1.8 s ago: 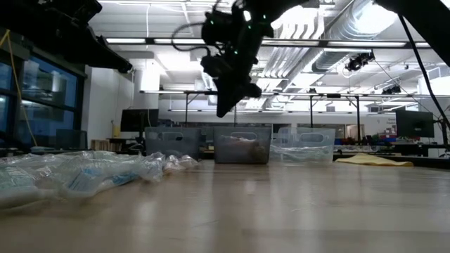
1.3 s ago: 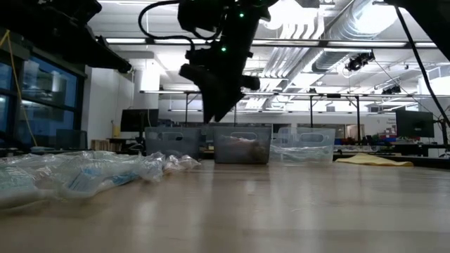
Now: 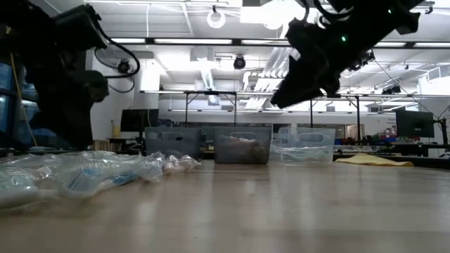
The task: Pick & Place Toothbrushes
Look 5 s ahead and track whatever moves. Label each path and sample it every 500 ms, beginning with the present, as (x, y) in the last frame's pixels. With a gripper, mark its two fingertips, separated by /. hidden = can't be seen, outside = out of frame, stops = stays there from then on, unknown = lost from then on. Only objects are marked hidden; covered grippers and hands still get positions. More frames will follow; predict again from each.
wrapped pink toothbrush: hidden hidden hidden hidden (41, 153) (92, 128) (158, 80) (180, 57) (181, 60) (200, 70) (231, 84)
robot's left gripper: (84, 149)/(91, 145) (84, 140)/(90, 137) (64, 146)/(68, 145) (66, 163)/(77, 162) (68, 166)/(68, 166) (119, 125)/(119, 125) (189, 45)/(189, 45) (194, 29)/(194, 29) (193, 31)/(193, 31) (184, 41)/(182, 32) (168, 54)/(167, 48)
robot's right gripper: (272, 103)/(279, 106) (278, 113)/(283, 115) (277, 112)/(282, 114) (277, 112)/(282, 115) (275, 110)/(280, 113) (249, 98)/(255, 102) (204, 73)/(211, 81) (174, 54)/(181, 63) (174, 61)/(175, 63) (196, 78)/(197, 79) (233, 88)/(235, 88)

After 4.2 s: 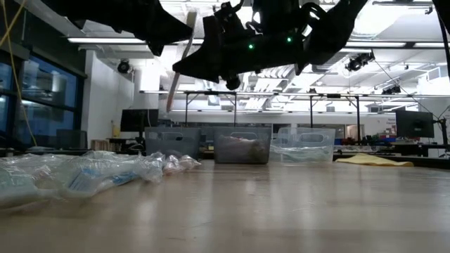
wrapped pink toothbrush: (181, 62) (212, 76) (243, 89) (239, 109) (237, 124) (239, 134) (240, 140) stops
robot's left gripper: (192, 35)/(192, 32) (175, 48)/(174, 40) (167, 52)/(166, 47) (162, 57)/(161, 52) (153, 65)/(151, 61) (151, 67)/(150, 63) (151, 68)/(149, 64) (149, 69)/(148, 65) (149, 70)/(147, 66) (133, 88)/(132, 85) (118, 97)/(116, 94)
robot's right gripper: (175, 66)/(176, 68) (214, 85)/(215, 85) (241, 94)/(242, 95) (240, 113)/(241, 113) (238, 129)/(240, 130) (239, 138)/(241, 139) (240, 139)/(244, 140) (233, 125)/(241, 128) (230, 127)/(230, 127) (230, 98)/(230, 98) (238, 93)/(238, 93)

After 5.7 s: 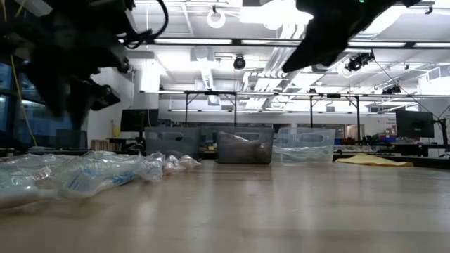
wrapped orange toothbrush: hidden hidden hidden hidden hidden hidden hidden (41, 117) (107, 88) (174, 58) (212, 40)
wrapped blue toothbrush: (102, 177) (102, 177) (102, 177) (102, 177) (102, 177) (116, 177) (134, 177) (145, 177) stops
wrapped pale green toothbrush: (25, 187) (25, 187) (25, 187) (25, 187) (25, 187) (49, 187) (80, 187) (98, 187) stops
robot's left gripper: (77, 125)/(59, 116) (62, 129)/(31, 128) (46, 166)/(11, 168) (41, 165)/outside (58, 162)/(8, 168) (44, 177)/(14, 181) (16, 180)/(14, 180) (14, 105)/(14, 105) (153, 79)/(153, 79) (193, 68)/(192, 68) (195, 66)/(195, 66)
robot's right gripper: (282, 71)/(282, 71) (286, 67)/(286, 67) (285, 66)/(285, 66) (285, 66)/(285, 67) (285, 66)/(285, 66) (285, 66)/(285, 66) (285, 66)/(285, 66) (285, 73)/(285, 73) (244, 89)/(245, 92) (221, 65)/(224, 71) (214, 36)/(217, 43)

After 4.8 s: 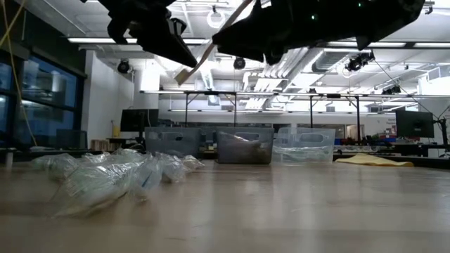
wrapped orange toothbrush: (214, 41) (210, 38) (206, 36) (205, 31) (207, 25) (210, 21) (210, 36) (218, 54) (243, 65) (238, 91) (240, 109)
robot's left gripper: (196, 66)/(196, 66) (197, 64)/(197, 64) (197, 64)/(197, 64) (201, 59)/(201, 59) (204, 54)/(204, 54) (207, 52)/(207, 52) (201, 57)/(201, 57) (187, 63)/(183, 66) (154, 63)/(151, 66) (136, 60)/(134, 62) (121, 64)/(118, 64)
robot's right gripper: (214, 40)/(219, 49) (214, 27)/(214, 30) (214, 25)/(214, 29) (214, 3)/(212, 15) outside outside (195, 4)/(195, 5) (203, 39)/(203, 40) (228, 62)/(228, 62) (225, 88)/(225, 88) (224, 120)/(225, 121)

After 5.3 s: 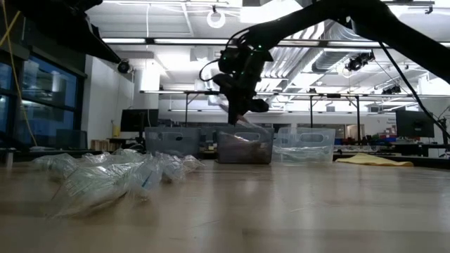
wrapped pink toothbrush: (240, 141) (240, 141) (240, 141) (241, 142) (241, 144) (241, 144) (241, 144) (241, 144) (244, 145) (249, 148) (249, 148)
wrapped orange toothbrush: (243, 119) (243, 129) (245, 137) (245, 138) (245, 141) (245, 141) (245, 141) (245, 141) (247, 143) (251, 146) (251, 146)
robot's right gripper: (230, 123)/(231, 123) (230, 128)/(232, 129) (228, 126)/(235, 130) (223, 124)/(223, 124) (227, 131)/(227, 131) (224, 130)/(224, 130) (228, 141)/(228, 141) (240, 125)/(240, 125) (251, 134)/(251, 134) (255, 140)/(255, 140) (246, 109)/(247, 110)

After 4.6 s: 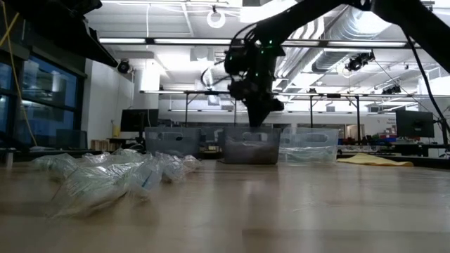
wrapped red and white toothbrush: (185, 164) (185, 164) (185, 164) (185, 164) (191, 166) (193, 166) (194, 166) (195, 166) (200, 167) (207, 158) (232, 102)
robot's right gripper: (254, 132)/(254, 132) (243, 107)/(245, 109) (208, 116)/(219, 119) (192, 132)/(205, 137) (176, 149)/(191, 153) (181, 163)/(195, 164) (182, 154)/(196, 156) (188, 160)/(202, 161) (194, 167)/(200, 168) (199, 156)/(200, 157) (231, 102)/(232, 102)

